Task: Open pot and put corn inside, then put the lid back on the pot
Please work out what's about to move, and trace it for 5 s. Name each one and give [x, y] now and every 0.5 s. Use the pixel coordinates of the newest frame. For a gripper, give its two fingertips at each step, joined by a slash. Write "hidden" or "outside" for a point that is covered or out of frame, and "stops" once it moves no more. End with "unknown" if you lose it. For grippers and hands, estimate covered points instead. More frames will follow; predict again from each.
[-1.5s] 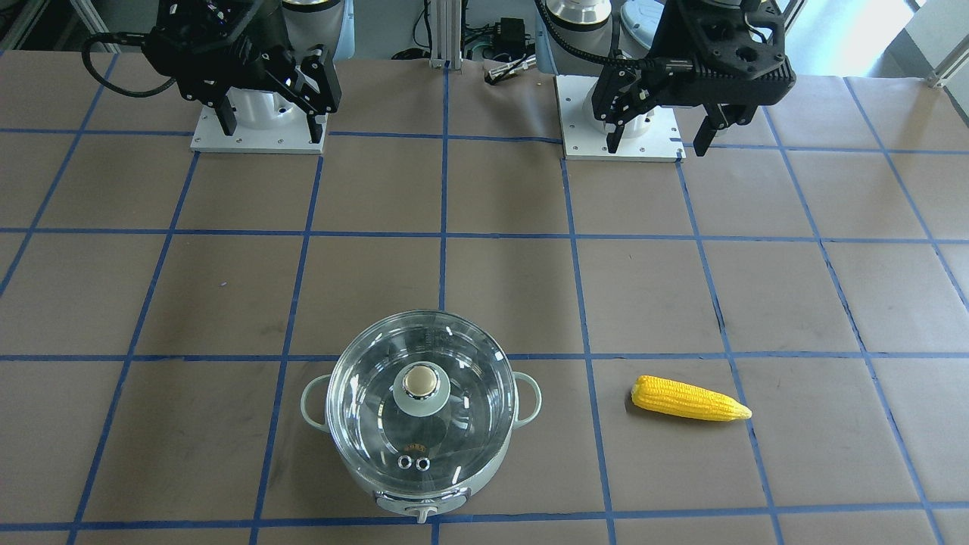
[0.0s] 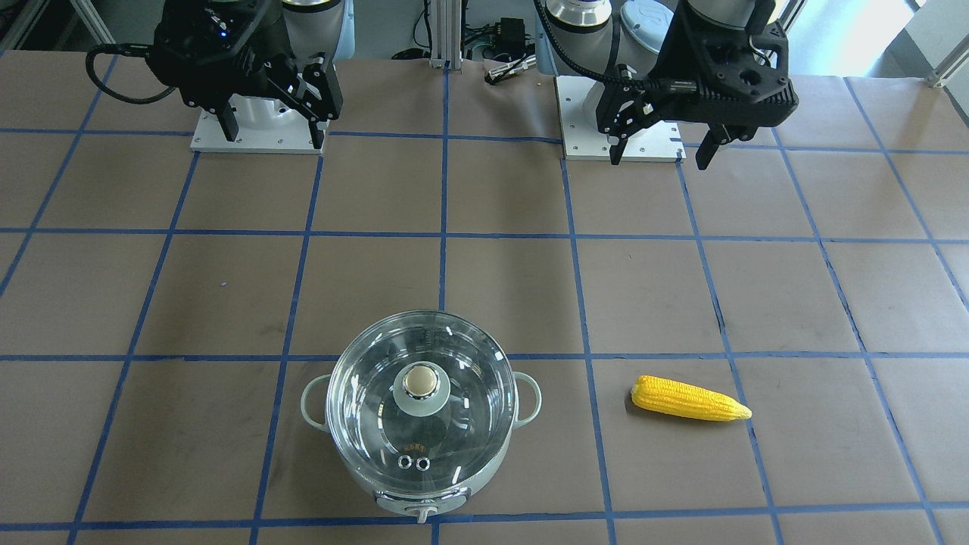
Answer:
glass pot lid: [421, 395] [421, 395] [421, 395] [421, 395] [421, 395] [421, 395] [372, 342] [317, 282] [262, 222] stops
robot's left gripper: [694, 165]/[615, 161] [723, 196]/[653, 211] [756, 218]/[698, 248] [719, 228]/[693, 279] [702, 254]/[693, 310] [706, 285]/[701, 342] [708, 324]/[705, 380] [710, 353]/[708, 409] [697, 364]/[695, 419] [693, 387]/[691, 441] [692, 383]/[687, 436]
robot's right gripper: [318, 151]/[239, 142] [324, 225]/[238, 215] [423, 369]/[345, 364] [454, 401]/[381, 400] [452, 402]/[385, 400] [436, 405]/[399, 403] [433, 386]/[394, 385] [363, 291]/[319, 290] [276, 216]/[231, 215] [274, 208]/[229, 208] [273, 208]/[228, 207]

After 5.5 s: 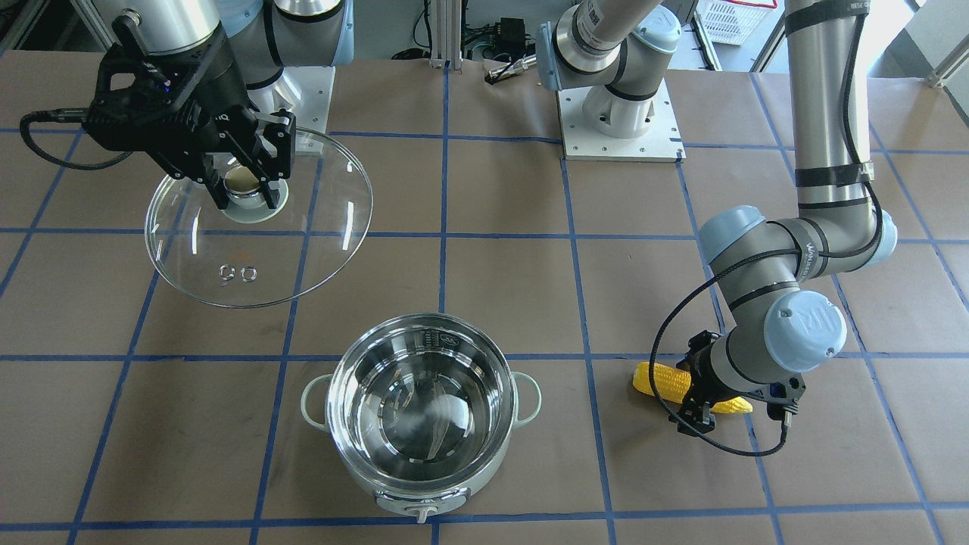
yellow corn cob: [690, 391] [686, 377] [682, 363] [627, 362] [559, 363] [492, 365] [470, 371] [454, 378] [440, 383] [432, 384] [426, 393]
robot's left gripper: [677, 367]/[671, 416] [662, 373]/[659, 398] [666, 357]/[666, 376] [605, 349]/[609, 370] [539, 348]/[547, 372] [467, 358]/[475, 382] [434, 364]/[441, 387] [417, 375]/[423, 398] [409, 379]/[413, 401] [401, 377]/[405, 399] [393, 386]/[397, 413]

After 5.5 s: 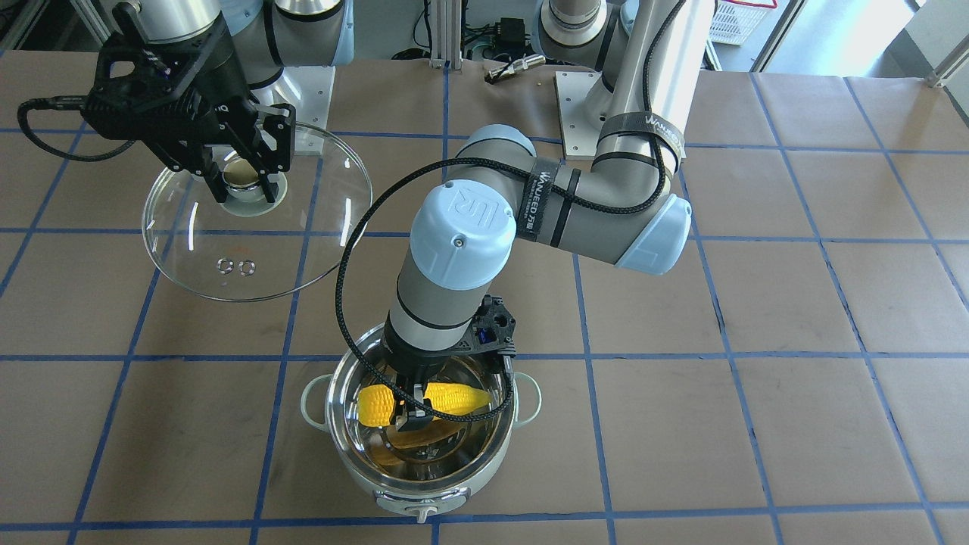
glass pot lid: [257, 210] [259, 213] [264, 219] [336, 294] [408, 369] [431, 398] [427, 400] stops
robot's left gripper: [393, 376]/[399, 424] [394, 371]/[397, 421] [428, 358]/[405, 405] [615, 347]/[578, 386] [770, 314]/[700, 333] [766, 254]/[682, 250] [737, 221]/[657, 208] [729, 222]/[650, 208] [727, 228]/[649, 214] [727, 222]/[650, 213] [721, 220]/[647, 216]
robot's right gripper: [272, 202]/[227, 201] [272, 203]/[227, 202] [274, 211]/[230, 210] [302, 272]/[259, 271] [443, 382]/[403, 379] [449, 401]/[410, 398] [441, 401]/[403, 396] stops

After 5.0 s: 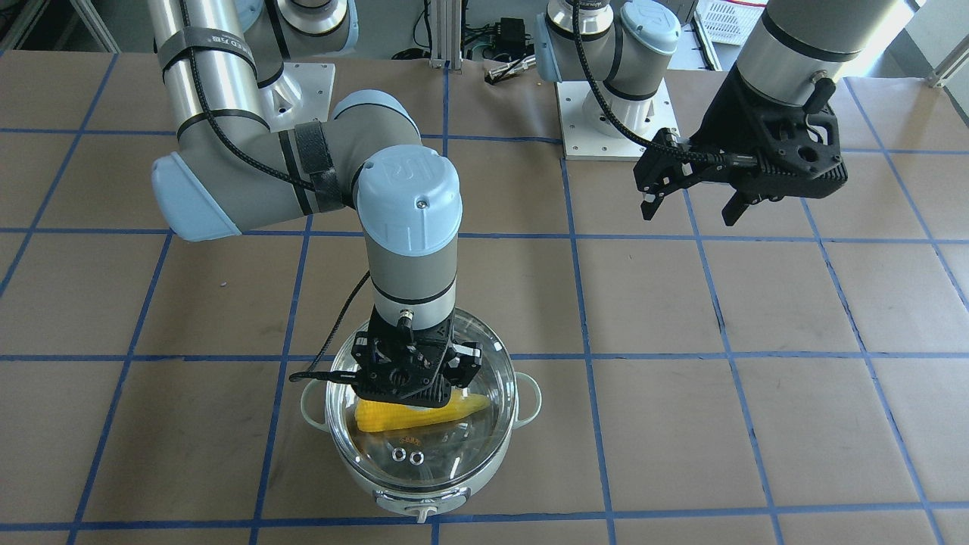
robot's right gripper: [437, 401]/[399, 396] [437, 406]/[399, 402] [434, 408]/[396, 404] [434, 408]/[397, 404] [433, 407]/[396, 403] [438, 405]/[400, 402] [438, 405]/[401, 402] [444, 404]/[392, 400] [404, 327]/[325, 319] [294, 170]/[213, 160] [289, 145]/[208, 135]

